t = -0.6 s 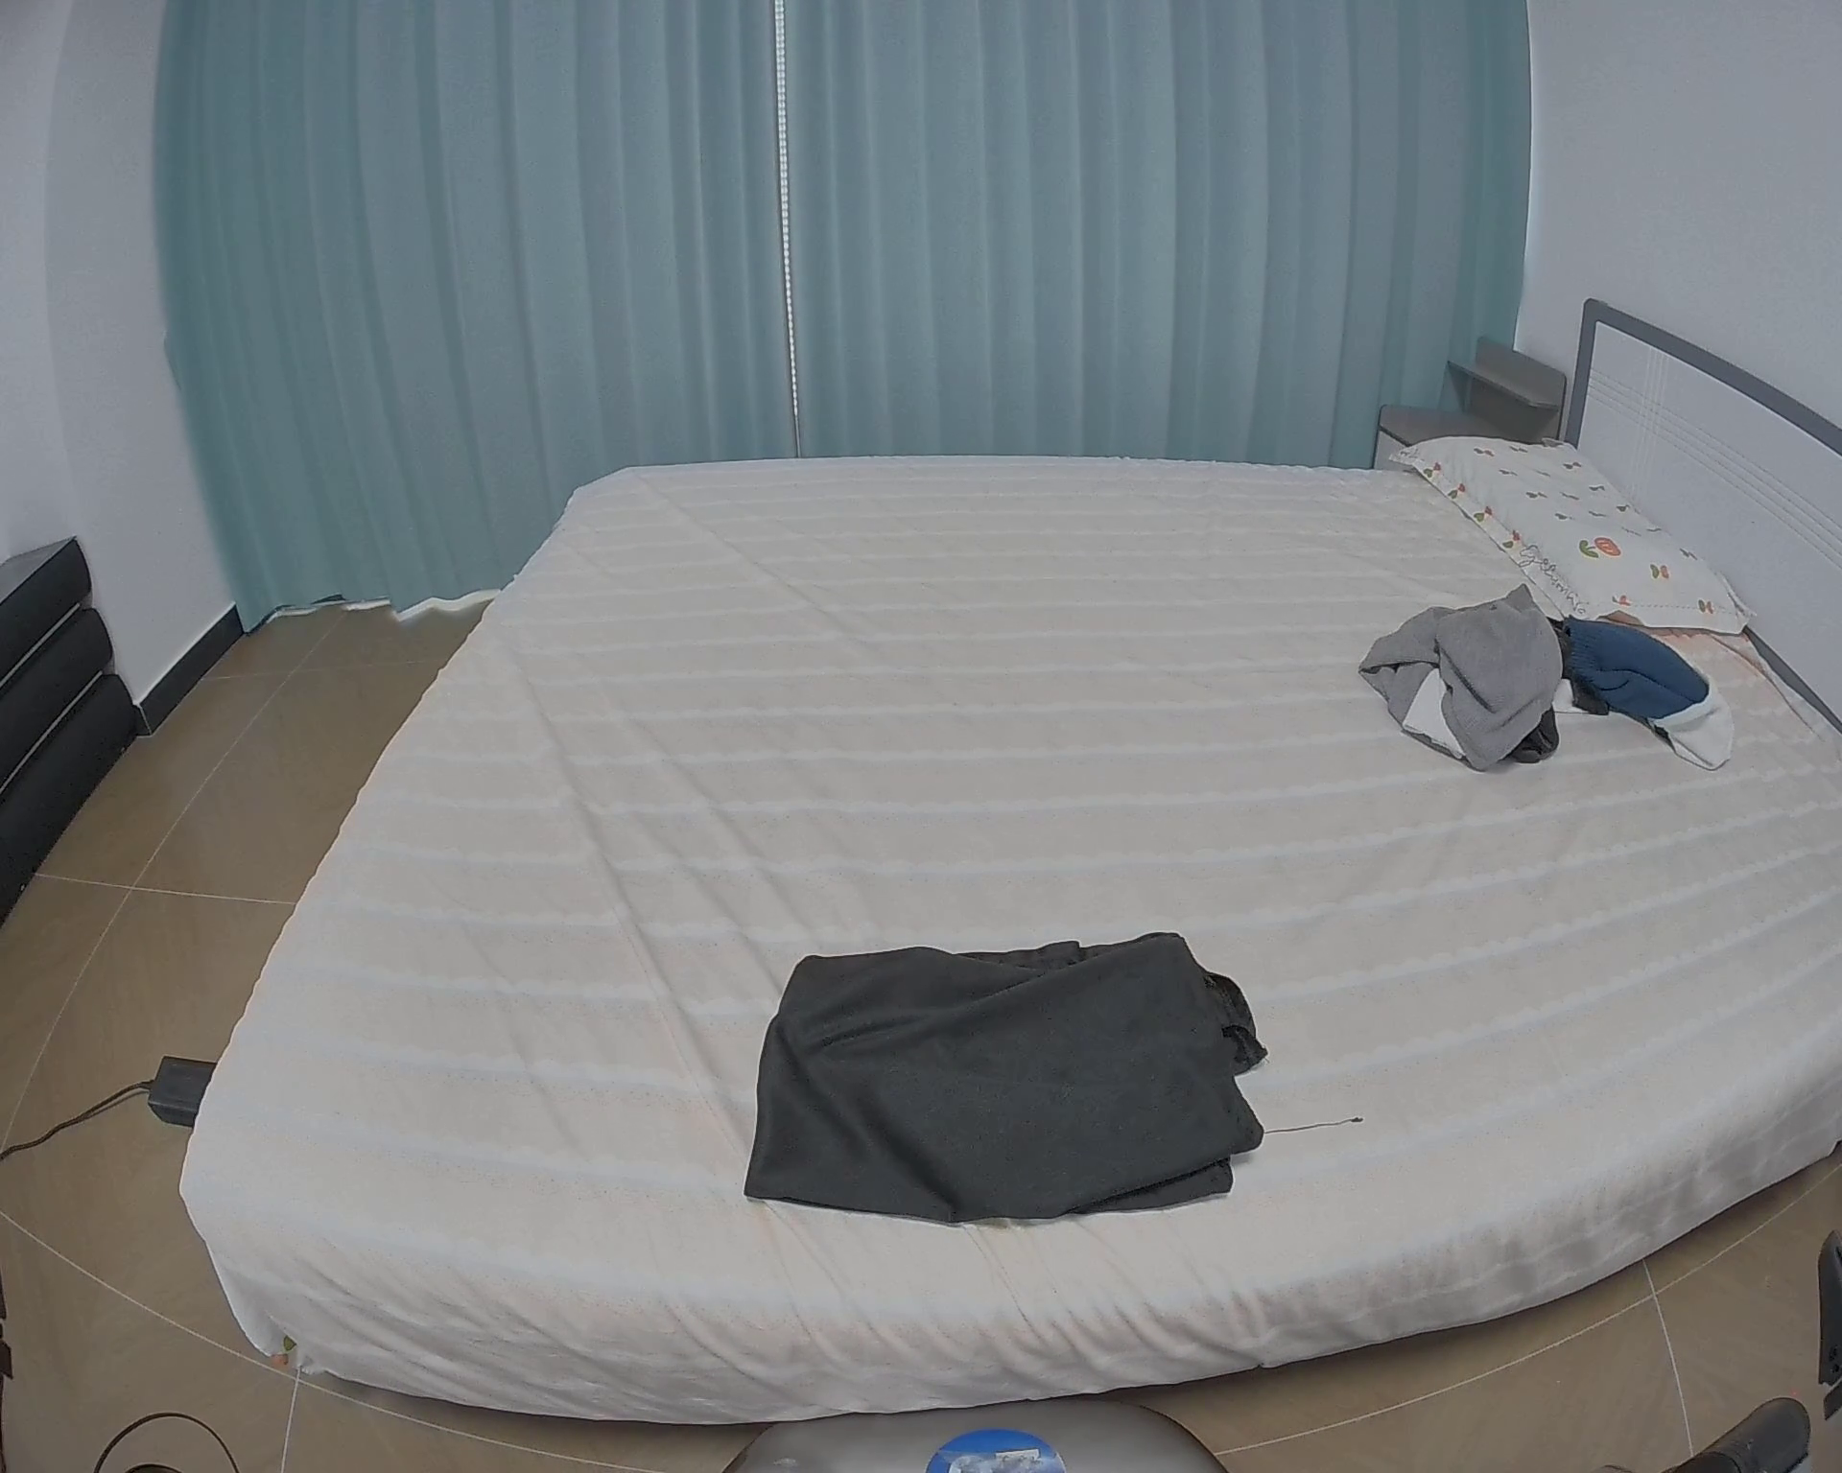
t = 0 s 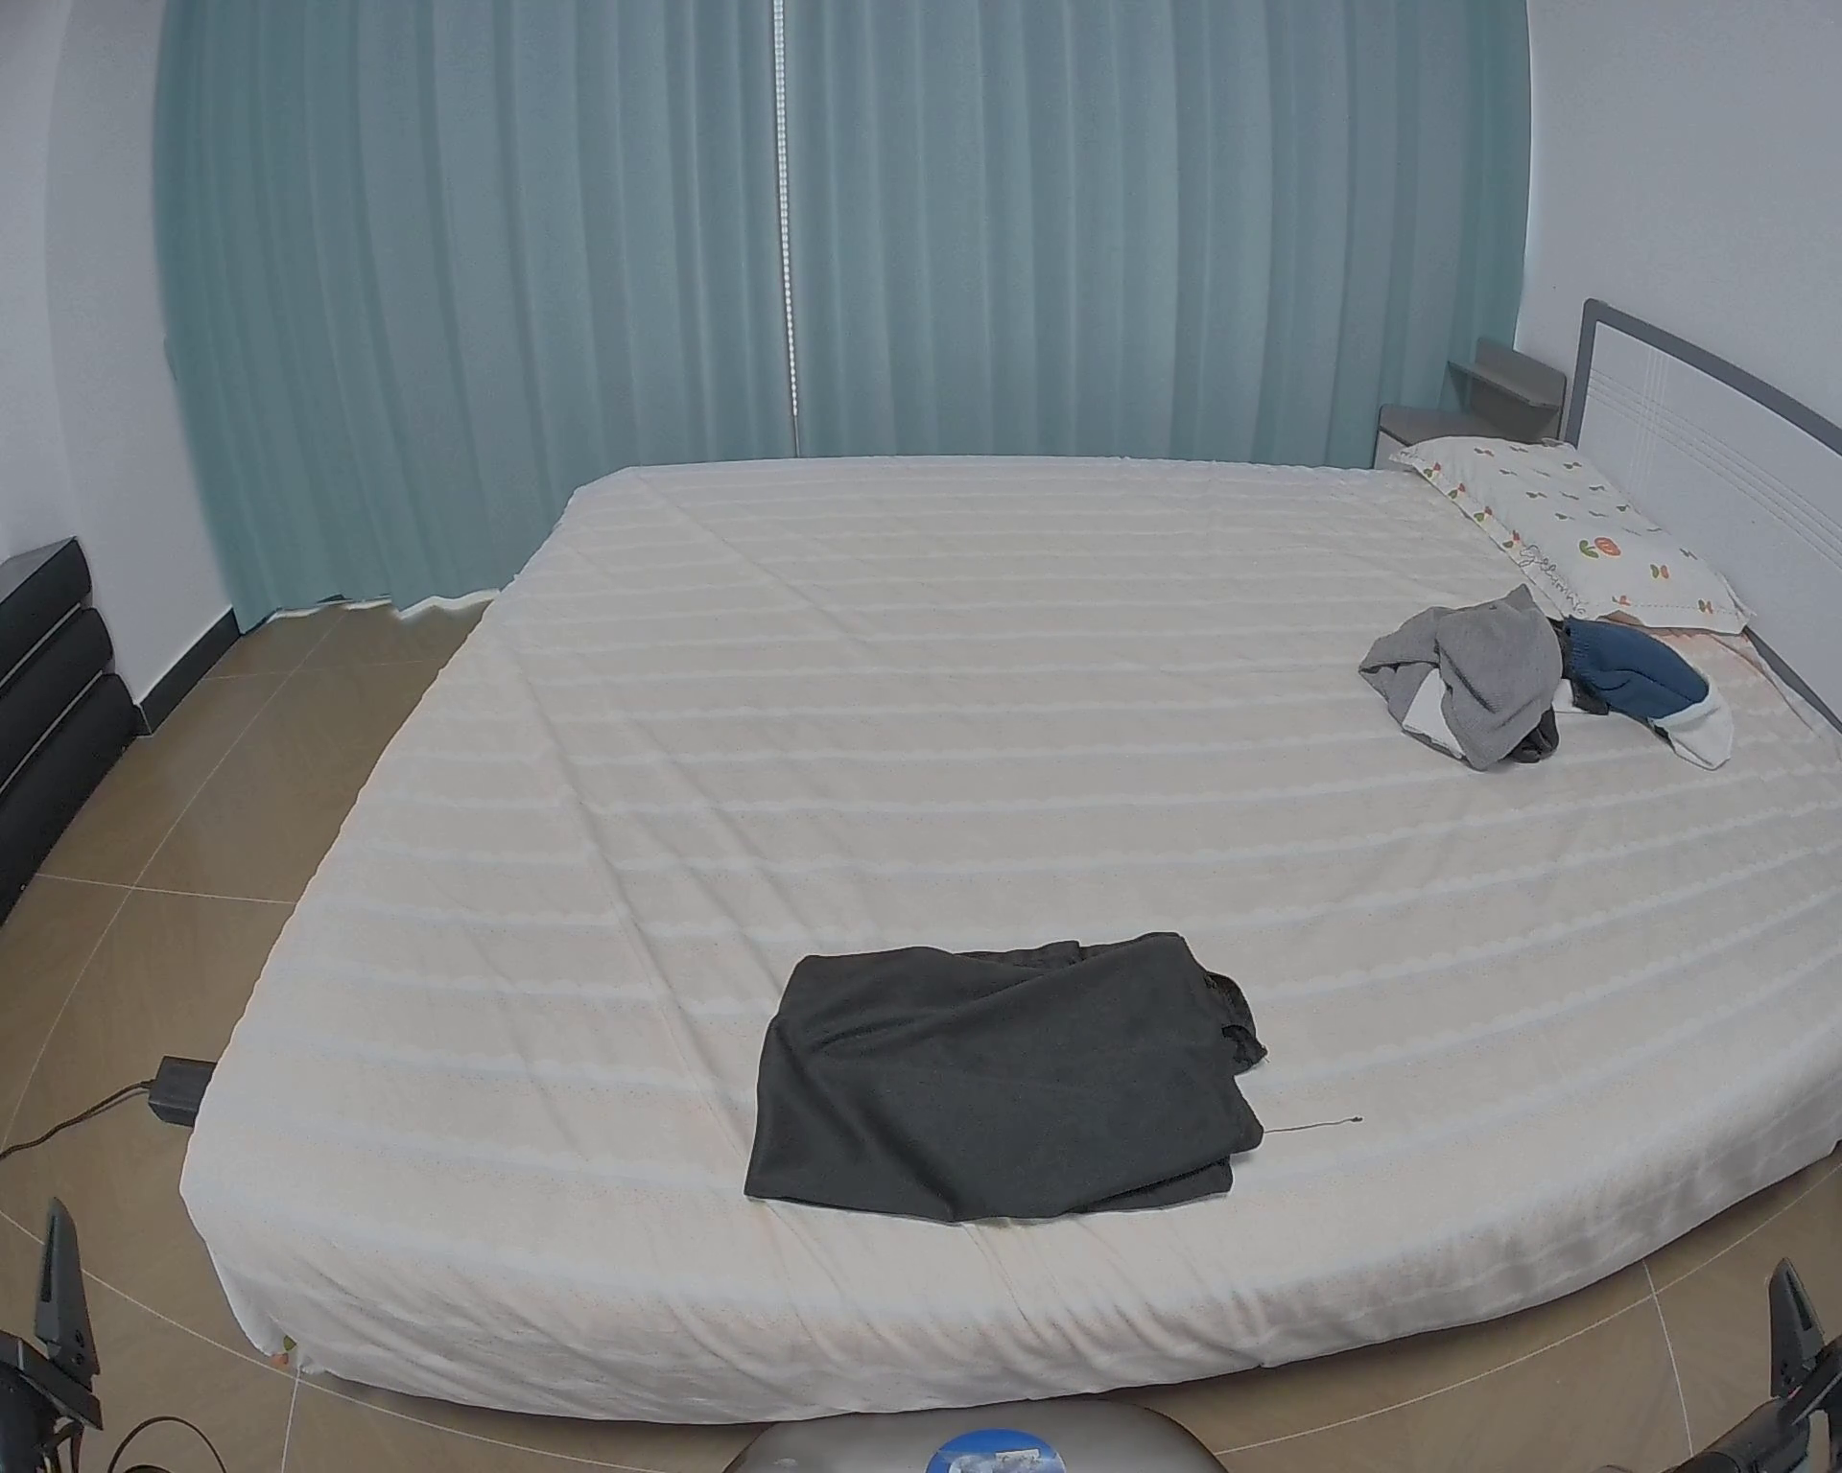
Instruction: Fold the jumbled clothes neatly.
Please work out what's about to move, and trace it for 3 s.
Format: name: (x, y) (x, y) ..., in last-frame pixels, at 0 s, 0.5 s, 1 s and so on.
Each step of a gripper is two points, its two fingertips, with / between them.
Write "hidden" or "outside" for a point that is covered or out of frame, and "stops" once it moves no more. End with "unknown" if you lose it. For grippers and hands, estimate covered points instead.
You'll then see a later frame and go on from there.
robot's left gripper: outside/(74, 1211) (45, 1208)/(145, 1236) (51, 1208)/(154, 1242) (58, 1205)/(171, 1256) (57, 1202)/(182, 1266) (104, 1217)/(237, 1318) (80, 1218)/(203, 1283)
robot's right gripper: (1792, 1247)/outside (1779, 1217)/outside (1755, 1220)/outside (1735, 1239)/(1830, 1174) (1805, 1187)/outside (1725, 1244)/(1822, 1174) (1726, 1242)/(1823, 1173)

